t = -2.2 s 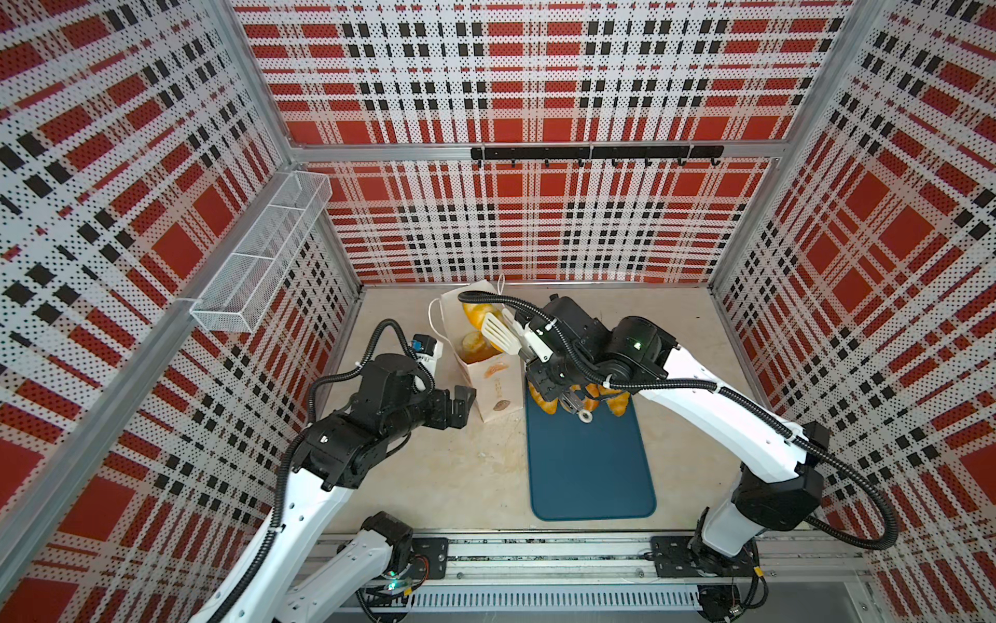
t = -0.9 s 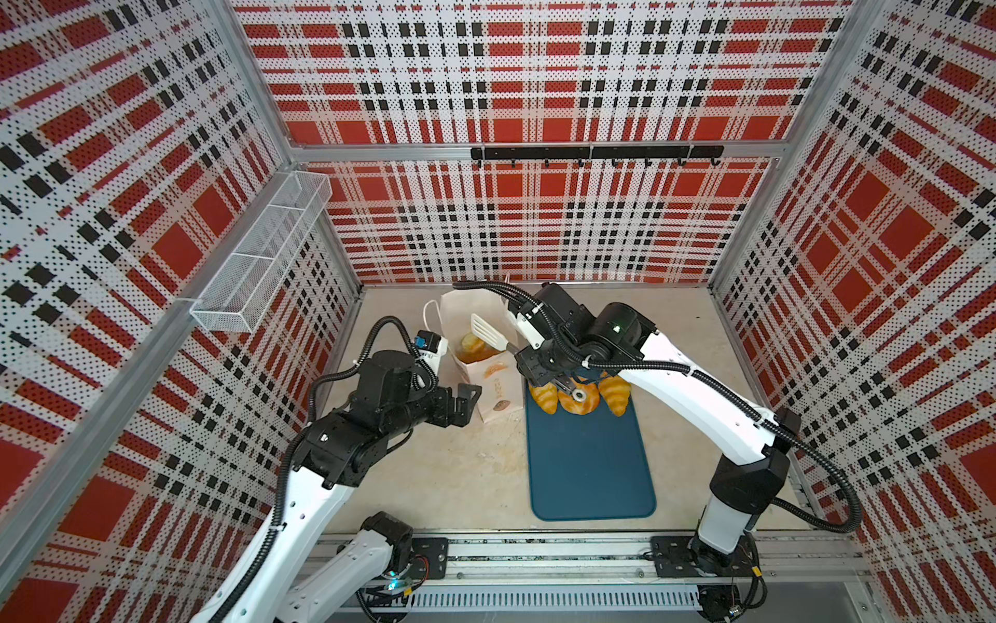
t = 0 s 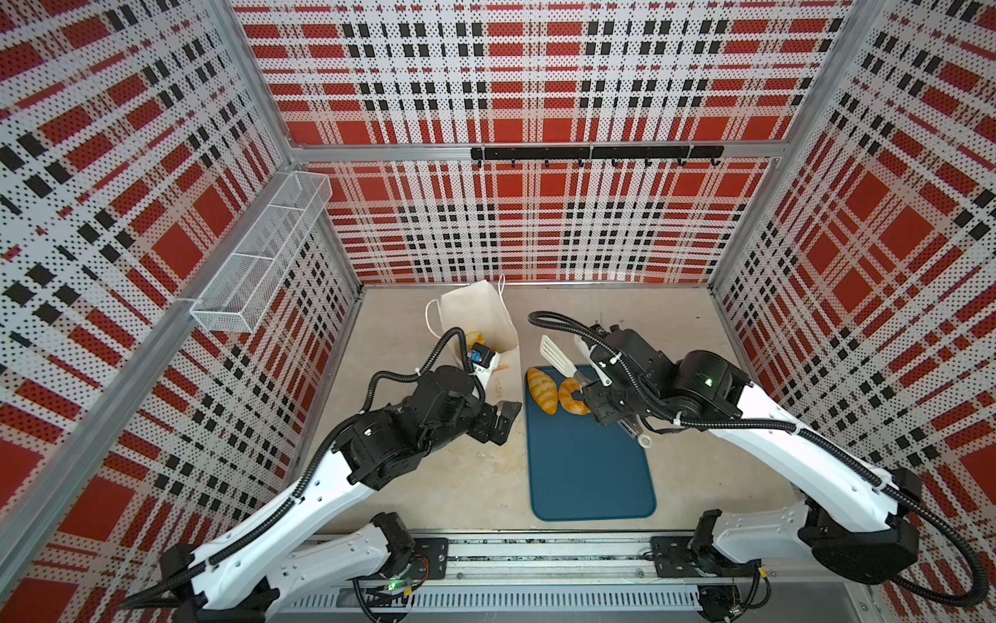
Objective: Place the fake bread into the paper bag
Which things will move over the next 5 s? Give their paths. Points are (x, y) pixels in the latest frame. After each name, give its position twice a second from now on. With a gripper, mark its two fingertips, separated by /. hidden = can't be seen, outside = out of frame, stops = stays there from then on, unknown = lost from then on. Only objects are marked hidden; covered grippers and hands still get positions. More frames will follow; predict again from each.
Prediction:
blue tray: (590, 444) (590, 444) (590, 444) (590, 444) (590, 444) (590, 444) (590, 444) (588, 444) (581, 447) (572, 450) (570, 452)
left gripper: (520, 403)/(504, 402) (532, 410)/(520, 407) (538, 421)/(526, 415) (544, 428)/(531, 421) (547, 428)/(533, 421) (543, 429)/(530, 422) (540, 427)/(528, 421) (537, 427)/(525, 421) stops
right gripper: (543, 341)/(577, 335) (579, 354)/(612, 352) (594, 374)/(620, 370) (604, 390)/(625, 383) (602, 394)/(623, 385) (598, 390)/(621, 383) (595, 388)/(621, 382) (593, 388)/(618, 382) (588, 392)/(613, 384) (582, 397)/(607, 387) (575, 397)/(604, 387)

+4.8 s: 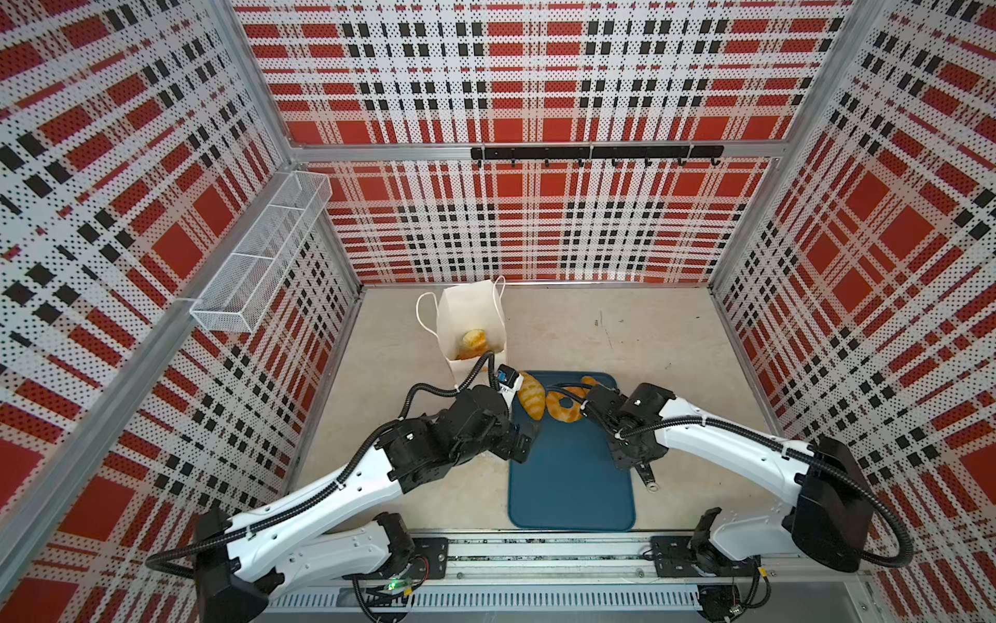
yellow croissant: (598, 391) (598, 391) (599, 389) (599, 389) (599, 388) (599, 388) (599, 388) (600, 387) (601, 384) (594, 375) (576, 355)
left gripper: (535, 431)/(521, 425) (533, 430)/(519, 424) (532, 430)/(518, 424) (531, 429)/(517, 424) (530, 429)/(516, 424) (528, 430)/(514, 424) (526, 430)/(512, 424) (522, 429)/(508, 424) (517, 426)/(503, 423) (512, 420)/(498, 420) (508, 412)/(492, 412)
right gripper: (579, 399)/(604, 388) (573, 396)/(604, 386) (575, 395)/(606, 386) (578, 392)/(608, 383) (581, 389)/(607, 379) (585, 387)/(606, 378) (585, 386)/(605, 378) (587, 386)/(607, 378) (589, 385)/(609, 377) (584, 378)/(604, 372) (566, 364)/(587, 357)

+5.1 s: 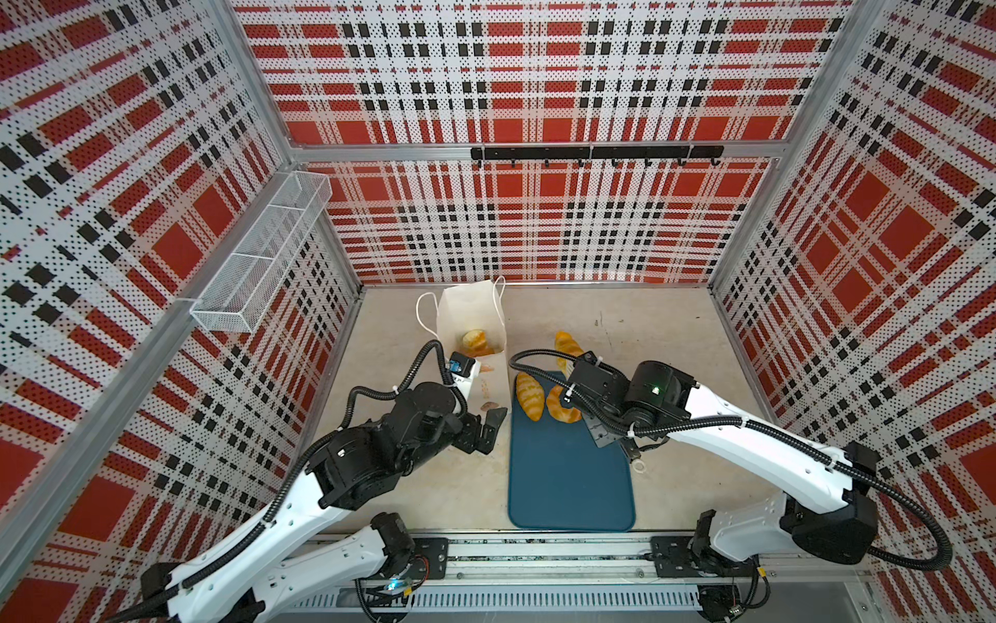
yellow croissant: (571, 349) (548, 329) (521, 308) (473, 290) (466, 291) (470, 311) (470, 349) stops
left gripper: (506, 410)/(490, 410) (492, 399)/(476, 399) (473, 388)/(456, 386) (462, 382)/(444, 380) (461, 381)/(442, 379) (462, 385)/(444, 384) (462, 388)/(443, 387) (462, 393)/(442, 392) (468, 406)/(450, 406) (475, 420)/(457, 420) (487, 436)/(470, 435)
right gripper: (560, 360)/(582, 352) (540, 340)/(560, 332) (514, 321)/(532, 311) (468, 308)/(487, 296) (462, 305)/(483, 293) (459, 309)/(492, 294) (467, 314)/(507, 292) (500, 321)/(538, 302) (532, 344)/(570, 325) (557, 366)/(593, 360) (565, 382)/(596, 374)

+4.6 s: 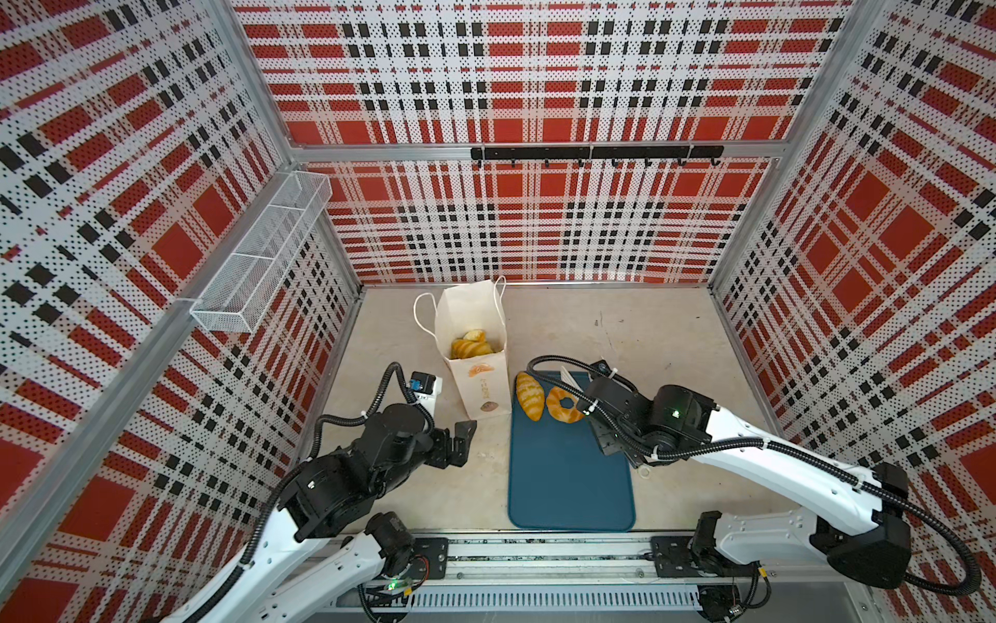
left gripper: (476, 422)/(458, 422) (488, 438)/(472, 437) (504, 448)/(490, 446) (516, 452)/(504, 449) (523, 456)/(509, 452) (525, 458)/(511, 453) (526, 458)/(512, 453) (526, 458)/(512, 453) (525, 457)/(512, 453) (522, 454)/(510, 451) (520, 449)/(508, 446)
right gripper: (560, 369)/(596, 364) (566, 384)/(596, 376) (567, 392)/(591, 383) (566, 394)/(586, 383) (568, 395)/(586, 383) (571, 398)/(588, 388) (575, 402)/(590, 393) (575, 403)/(590, 396) (573, 403)/(588, 396) (574, 399)/(589, 391) (574, 388)/(587, 380)

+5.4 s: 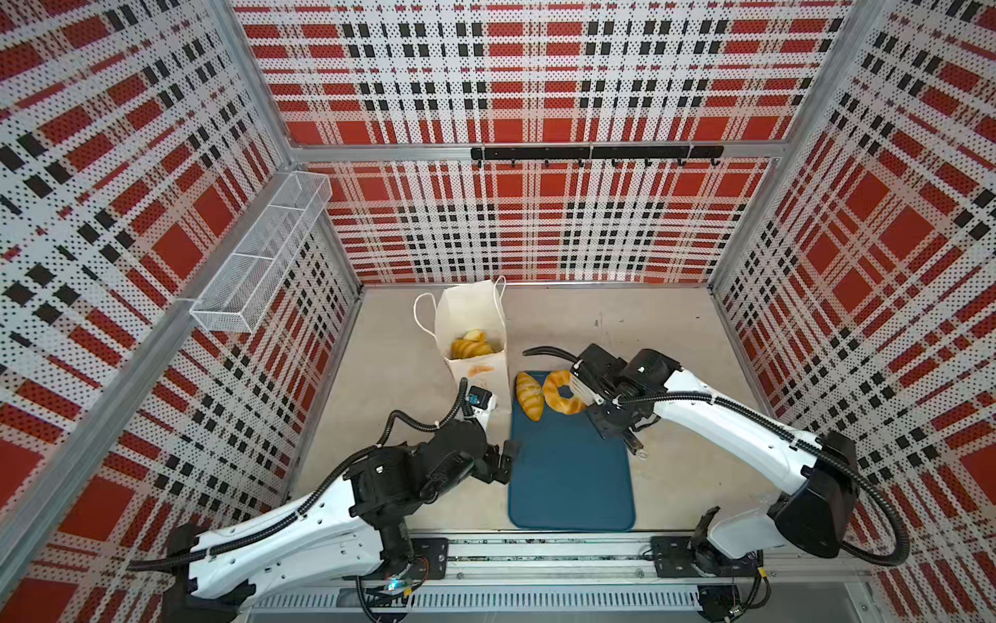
ring-shaped bread: (563, 392) (551, 377) (537, 352) (503, 334) (476, 324) (470, 323) (478, 341) stops
left gripper: (518, 444)/(506, 441) (510, 428)/(495, 428) (493, 411)/(475, 411) (476, 401)/(457, 401) (463, 396)/(443, 395) (458, 396)/(438, 395) (458, 400)/(438, 398) (456, 403)/(434, 403) (455, 409)/(434, 409) (468, 428)/(448, 427) (491, 447)/(475, 445)
right gripper: (571, 383)/(582, 374) (559, 363)/(570, 355) (545, 338)/(559, 330) (511, 319)/(525, 311) (485, 310)/(500, 303) (475, 308)/(501, 288) (481, 309)/(514, 282) (493, 316)/(519, 293) (520, 340)/(551, 318) (537, 378)/(574, 361) (531, 403)/(564, 391)

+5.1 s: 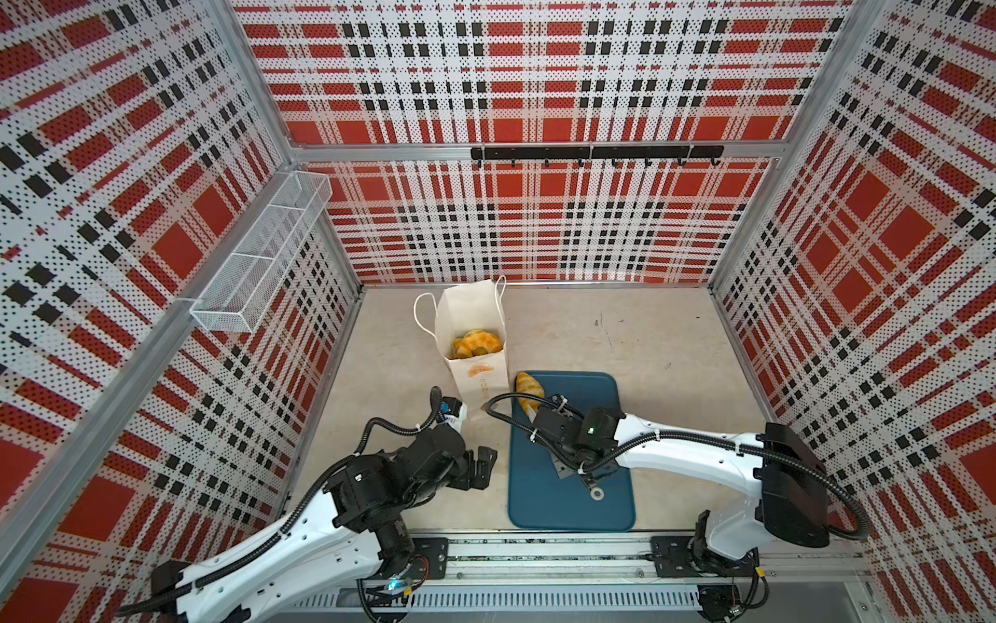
striped oval bread: (531, 396) (531, 394) (540, 394) (552, 403) (552, 403) (554, 400) (553, 400) (552, 400) (551, 400) (550, 397) (552, 391)
right gripper: (529, 407)/(560, 394) (521, 408)/(552, 402) (531, 408)/(560, 402) (556, 427)/(584, 417) (551, 421)/(585, 411) (543, 408)/(576, 399) (542, 404)/(572, 392) (540, 400)/(566, 389) (540, 400)/(563, 389) (542, 399)/(564, 387) (545, 393)/(565, 383)

